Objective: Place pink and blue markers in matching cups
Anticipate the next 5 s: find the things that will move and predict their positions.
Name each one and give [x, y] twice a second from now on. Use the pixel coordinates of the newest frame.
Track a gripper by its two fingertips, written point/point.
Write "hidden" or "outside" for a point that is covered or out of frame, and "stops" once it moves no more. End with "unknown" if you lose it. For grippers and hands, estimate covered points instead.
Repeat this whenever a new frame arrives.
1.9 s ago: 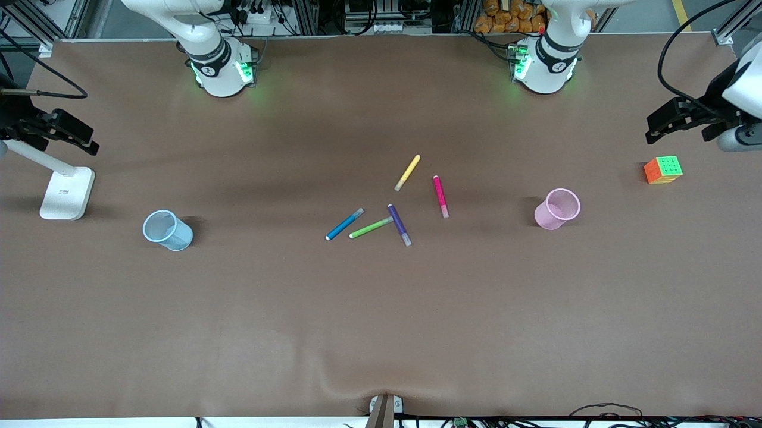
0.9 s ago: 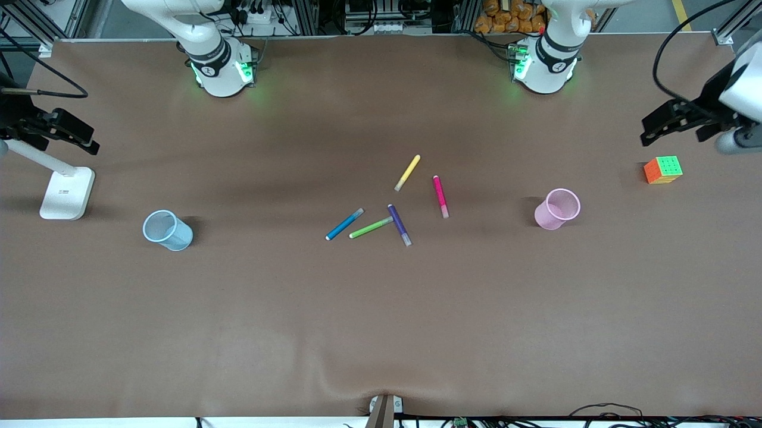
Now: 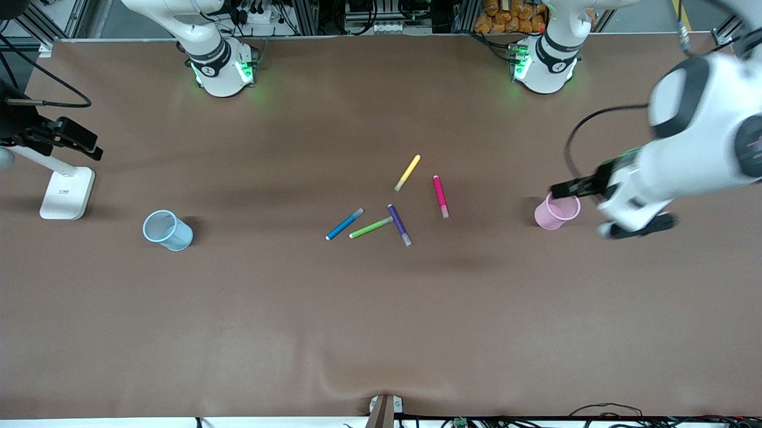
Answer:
pink marker: [441, 196] [441, 196] [441, 196] [441, 196] [441, 196] [441, 196] [441, 196] [444, 201] [477, 205] [511, 207] [526, 211]
robot's left gripper: [552, 194]/[590, 188] [476, 216]/[510, 207] [450, 215]/[481, 204] [450, 216]/[481, 204] [448, 213]/[478, 202] [435, 206]/[458, 199] [433, 206]/[447, 202] [439, 206]/[446, 204] [478, 215]/[485, 212] [510, 217]/[517, 214] [525, 220]/[533, 217]
robot's right gripper: [53, 152]/[99, 156] [60, 161]/[106, 165] [71, 176]/[114, 179] [77, 173]/[120, 176] [112, 176]/[149, 185] [148, 168]/[182, 186] [186, 160]/[217, 183] [225, 171]/[251, 199] [281, 175]/[301, 204] [324, 180]/[344, 206] [345, 188]/[362, 208]

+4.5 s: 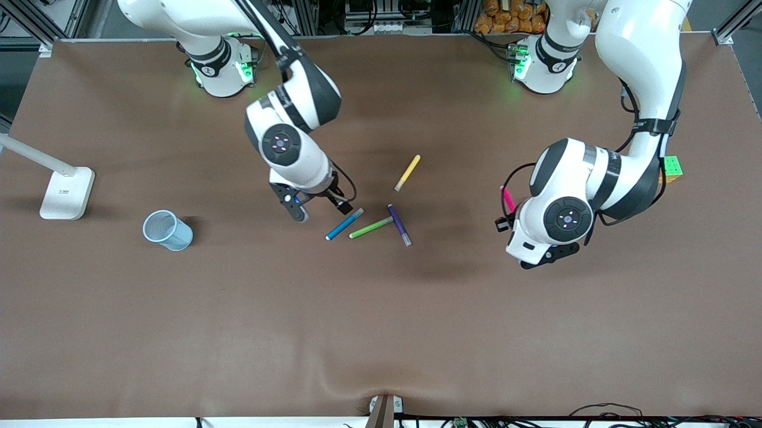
pink marker: [513, 207] [527, 211] [530, 216] [533, 217] [535, 216] [540, 219] [548, 220] [572, 215] [575, 213] [572, 209] [562, 210]
blue marker: [344, 224] [344, 224] [344, 224] [344, 224] [343, 224] hidden hidden [158, 214] [159, 215] [161, 216] [167, 225]
robot's left gripper: [513, 217]/[520, 214] [526, 221]/[533, 218] [533, 229]/[540, 226] [533, 224]/[540, 221] [533, 223]/[540, 220] [524, 223]/[532, 221] [556, 230]/[563, 228] [575, 223]/[583, 220] [576, 220]/[583, 218] [572, 215]/[579, 212] [571, 220]/[591, 211]
robot's right gripper: [326, 181]/[346, 206] [345, 190]/[362, 210] [350, 206]/[359, 219] [355, 210]/[361, 218] [355, 213]/[358, 217] [308, 209]/[312, 213] [225, 192]/[230, 197] [171, 185]/[176, 189] [163, 190]/[168, 193] [164, 191]/[168, 195] [163, 192]/[173, 200]

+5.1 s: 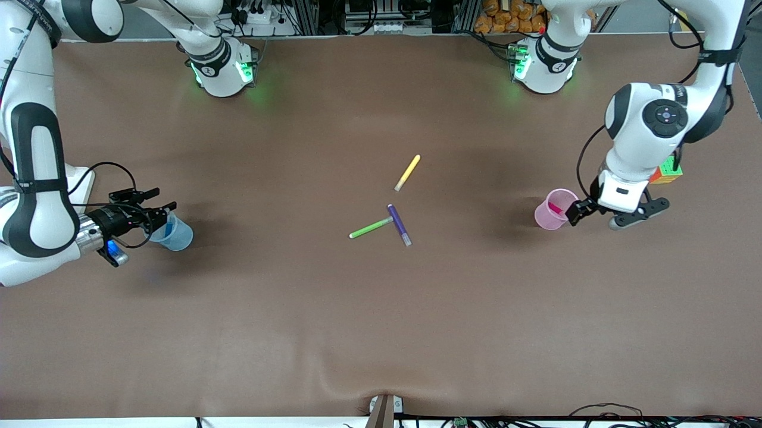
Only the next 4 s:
robot's left gripper: [574, 223]/[599, 212] [585, 224]/[620, 209] [595, 205]/[635, 193] [644, 180]/[687, 171] [659, 167]/[708, 158] [656, 130]/[707, 122] [651, 119]/[701, 113] [646, 115]/[694, 109] [645, 116]/[694, 111]
robot's right gripper: [160, 191]/[174, 203] [134, 196]/[161, 213] [102, 185]/[135, 199] [74, 157]/[115, 165] [34, 158]/[83, 160] [36, 152]/[85, 147] [48, 145]/[96, 139] stops

